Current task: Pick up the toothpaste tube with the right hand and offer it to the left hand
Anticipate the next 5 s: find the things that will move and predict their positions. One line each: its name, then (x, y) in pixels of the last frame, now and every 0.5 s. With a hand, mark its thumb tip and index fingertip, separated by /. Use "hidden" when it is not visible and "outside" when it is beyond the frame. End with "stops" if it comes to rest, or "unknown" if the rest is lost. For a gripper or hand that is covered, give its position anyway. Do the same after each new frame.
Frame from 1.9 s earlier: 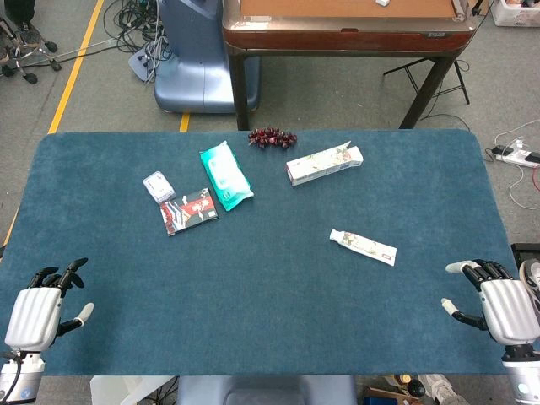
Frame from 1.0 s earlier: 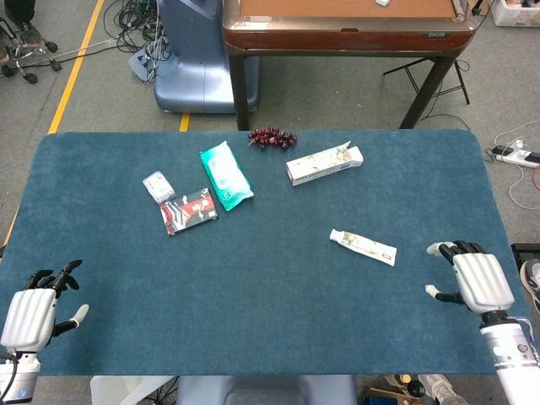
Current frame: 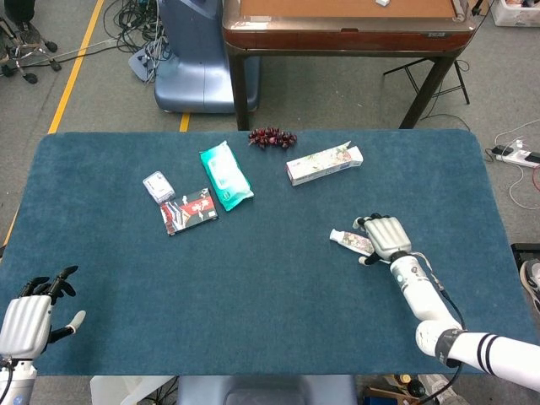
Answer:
white toothpaste tube: (364, 247) (361, 251) (360, 252) (360, 251) (360, 251) (360, 252) (356, 256) (348, 260) (343, 261) (337, 262) (310, 270)
left robot hand: (84, 312)/(78, 267) (85, 312)/(79, 267) (84, 313)/(78, 268) (82, 315)/(76, 270) (82, 315)/(75, 271) (83, 315)/(76, 270) (84, 314)/(77, 269) (85, 311)/(79, 265) (87, 308)/(82, 262) (102, 301)/(104, 255) (149, 298)/(175, 254)
right robot hand: (360, 261)/(355, 225) (350, 271)/(344, 236) (350, 269)/(344, 237) (354, 265)/(348, 236) (355, 265)/(348, 238) (354, 264)/(349, 241) (351, 265)/(347, 245) (345, 263)/(341, 246) (339, 263)/(336, 246) (332, 267)/(327, 250) (310, 277)/(300, 260)

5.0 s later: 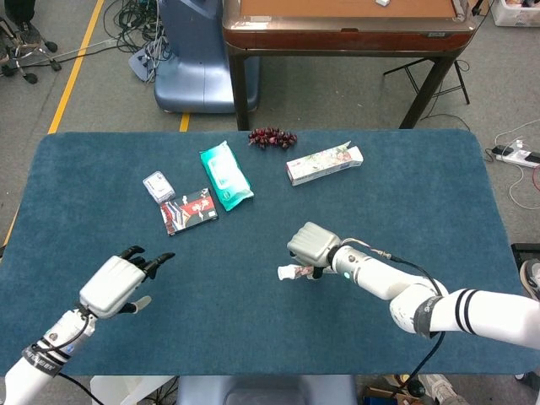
white toothpaste tube: (310, 270) (294, 275) (281, 278) (276, 279) (275, 279) (276, 279) (278, 279) (278, 278) (278, 278) (290, 271) (307, 271)
left robot hand: (149, 298)/(175, 254) (186, 295)/(216, 268) (215, 296)/(247, 285) (223, 296)/(255, 289) (224, 295)/(255, 288) (221, 291)/(251, 284) (218, 288)/(247, 281) (215, 286)/(240, 277) (215, 285)/(238, 275) (206, 280)/(230, 266) (197, 273)/(219, 256)
right robot hand: (310, 277)/(300, 260) (293, 282)/(281, 265) (281, 285)/(267, 268) (276, 287)/(263, 269) (275, 287)/(262, 269) (276, 287)/(263, 269) (277, 286)/(264, 269) (276, 286)/(263, 268) (277, 287)/(264, 269) (291, 279)/(278, 262) (307, 279)/(294, 262)

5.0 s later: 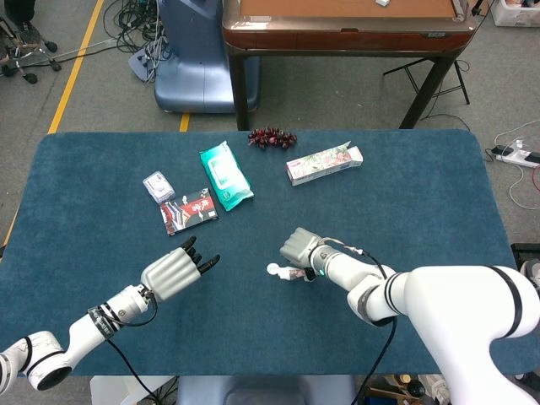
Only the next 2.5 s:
left robot hand: (197, 273)/(219, 256) (195, 273)/(217, 256) (186, 267)/(208, 246) (142, 260)/(159, 218) (105, 266)/(107, 222) (85, 284)/(81, 240)
right robot hand: (307, 279)/(294, 262) (308, 278)/(293, 261) (305, 262)/(272, 226) (355, 242)/(333, 191) (420, 253)/(417, 200) (461, 276)/(470, 224)

